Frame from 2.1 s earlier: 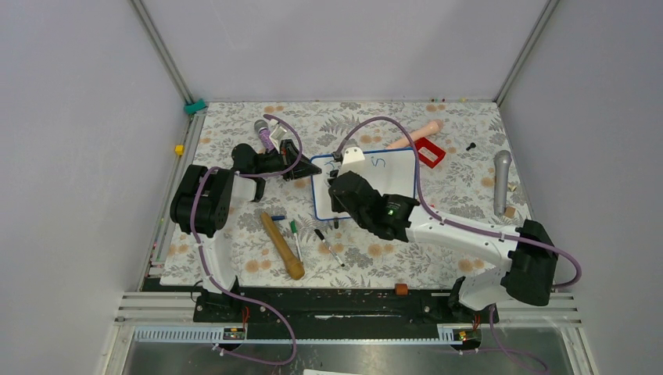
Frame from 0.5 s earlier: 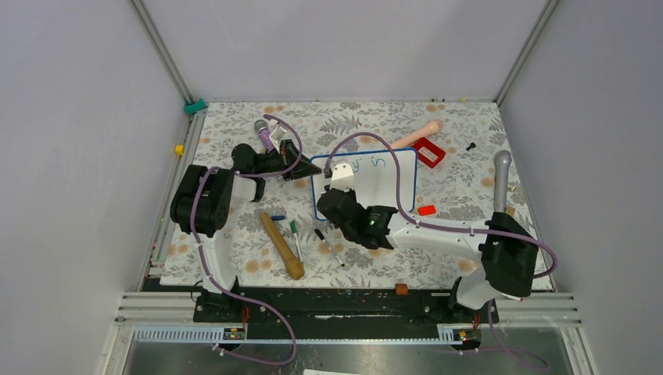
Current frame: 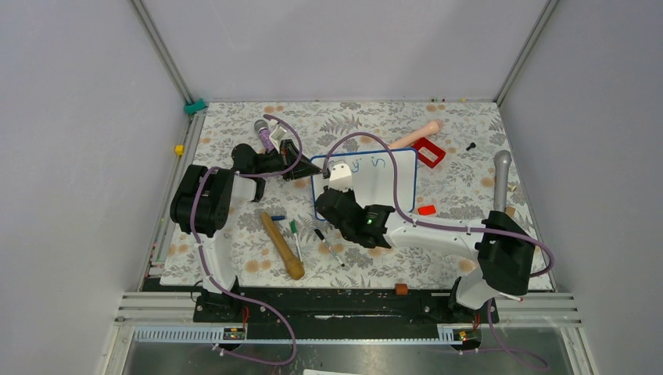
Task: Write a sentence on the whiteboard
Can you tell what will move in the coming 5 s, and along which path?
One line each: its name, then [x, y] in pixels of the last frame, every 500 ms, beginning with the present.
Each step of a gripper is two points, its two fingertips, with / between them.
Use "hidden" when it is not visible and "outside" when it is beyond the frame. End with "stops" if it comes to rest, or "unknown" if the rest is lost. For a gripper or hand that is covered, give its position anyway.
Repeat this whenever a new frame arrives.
robot's right gripper: [333, 201]/[336, 200] [334, 202]/[337, 201] [334, 202]/[337, 201] [336, 202]/[338, 201] [339, 200]/[342, 199] [340, 197]/[342, 197] [337, 197]/[340, 197] [334, 199]/[337, 198] [338, 203]/[340, 202] [343, 204]/[345, 203] [351, 205]/[353, 204]

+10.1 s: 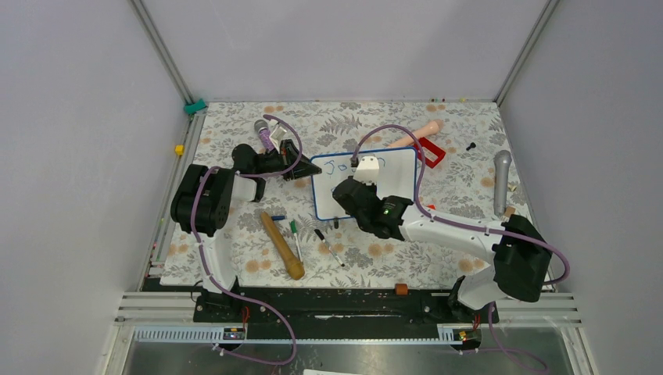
robot's right gripper: [353, 196]/[356, 195] [354, 198]/[357, 198] [360, 198]/[362, 198] [360, 196]/[362, 196] [361, 195]/[363, 195] [360, 192]/[362, 192] [354, 191]/[357, 191] [357, 197]/[360, 197] [363, 199]/[366, 199] [367, 198]/[370, 198] [366, 193]/[368, 193]

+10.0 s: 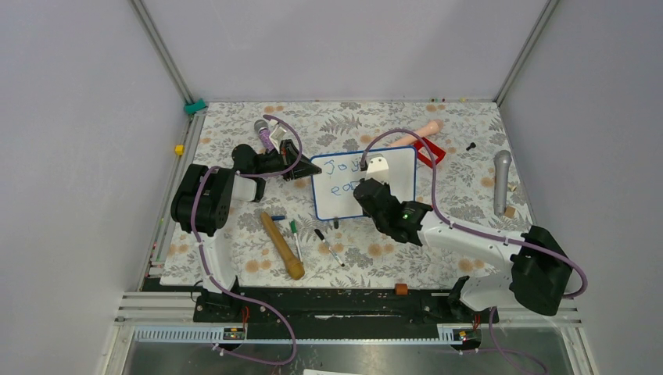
robot's right gripper: [368, 195]/[371, 195] [370, 195]/[372, 194] [377, 193]/[379, 193] [377, 196]/[379, 196] [375, 197]/[378, 197] [375, 196]/[378, 196] [375, 197]/[378, 196] [374, 198]/[376, 198] [370, 195]/[372, 195] [364, 183]/[367, 182] [367, 198]/[369, 197]

